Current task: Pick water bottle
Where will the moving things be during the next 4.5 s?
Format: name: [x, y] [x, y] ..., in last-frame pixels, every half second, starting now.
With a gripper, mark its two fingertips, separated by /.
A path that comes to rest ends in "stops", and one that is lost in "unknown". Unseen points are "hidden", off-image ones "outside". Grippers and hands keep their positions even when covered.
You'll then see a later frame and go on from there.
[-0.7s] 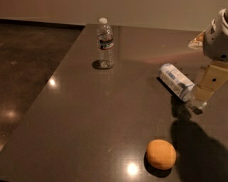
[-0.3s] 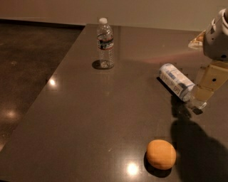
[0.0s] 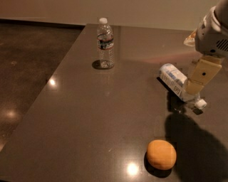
clear water bottle with dark label: [105, 44] [105, 44] [105, 44] [105, 44] [105, 44] [105, 44] [105, 44] [105, 43] [106, 37] [108, 31]
robot gripper: [186, 97]/[185, 43] [166, 83]/[171, 38] [146, 73]/[154, 33] [125, 64]/[135, 30] [109, 57]/[121, 26] [98, 52]/[111, 25] [92, 48]/[106, 27] [95, 43]/[105, 31] [98, 36]/[106, 27] [99, 30]/[108, 21]

